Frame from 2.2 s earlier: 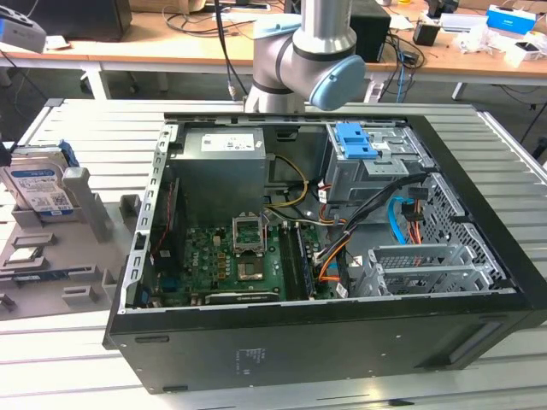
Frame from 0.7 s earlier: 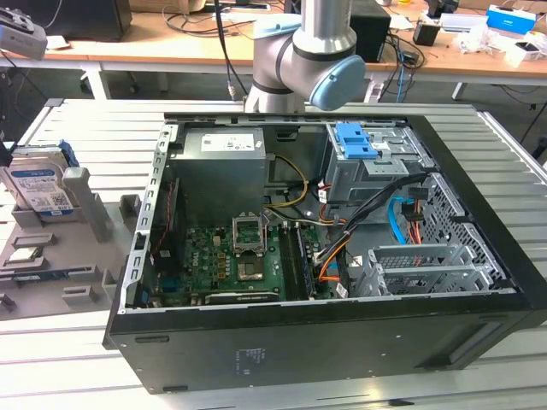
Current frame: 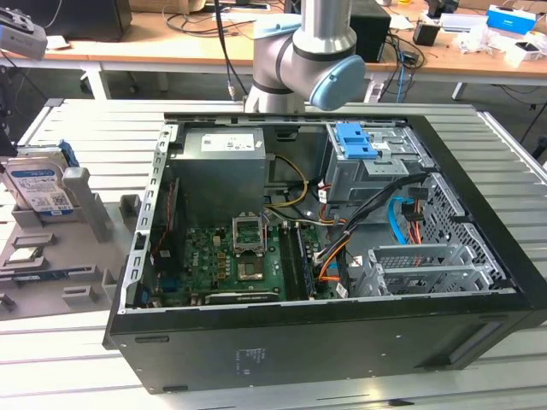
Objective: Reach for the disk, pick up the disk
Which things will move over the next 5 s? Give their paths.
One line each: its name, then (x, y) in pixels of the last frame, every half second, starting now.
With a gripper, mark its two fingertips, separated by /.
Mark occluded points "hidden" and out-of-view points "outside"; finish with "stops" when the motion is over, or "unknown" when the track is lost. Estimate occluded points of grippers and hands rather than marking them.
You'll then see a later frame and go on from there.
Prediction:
gripper: (23, 190)/(15, 201) (25, 186)/(13, 204) (30, 174)/(20, 191) (34, 166)/(24, 182) (30, 165)/(19, 181) (29, 165)/(18, 181) (31, 168)/(21, 184) (31, 170)/(21, 186) (28, 169)/(19, 185) (31, 176)/(23, 191) (36, 184)/(28, 199)

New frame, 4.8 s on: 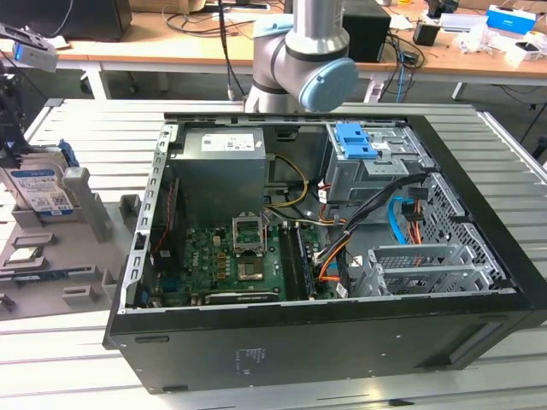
hard disk in blue caddy: (44, 185) (44, 185) (44, 185) (44, 184) (44, 184) (44, 184) (43, 184) (42, 182) (40, 177) (38, 171) (36, 165)
gripper: (35, 181)/(27, 196) (36, 187)/(29, 202) (38, 191)/(31, 206) (37, 192)/(32, 205) (37, 192)/(32, 205) (37, 192)/(32, 205) (37, 192)/(32, 205) (36, 190)/(30, 203) (33, 185)/(27, 198) (29, 179)/(23, 192) (24, 172)/(18, 185)

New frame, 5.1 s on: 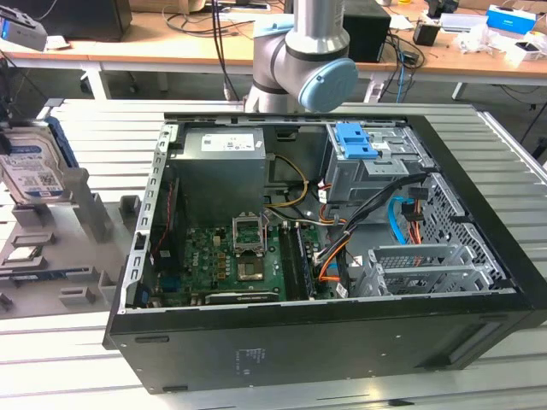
hard disk in blue caddy: (35, 163) (32, 154) (29, 147) (26, 139) (23, 131) (19, 121) (15, 109) (11, 97) (9, 90) (5, 80) (3, 69)
gripper: (24, 172)/(17, 184) (18, 163)/(11, 175) (14, 157)/(7, 170) (8, 148)/(0, 160) (3, 140)/outside outside outside outside outside outside outside

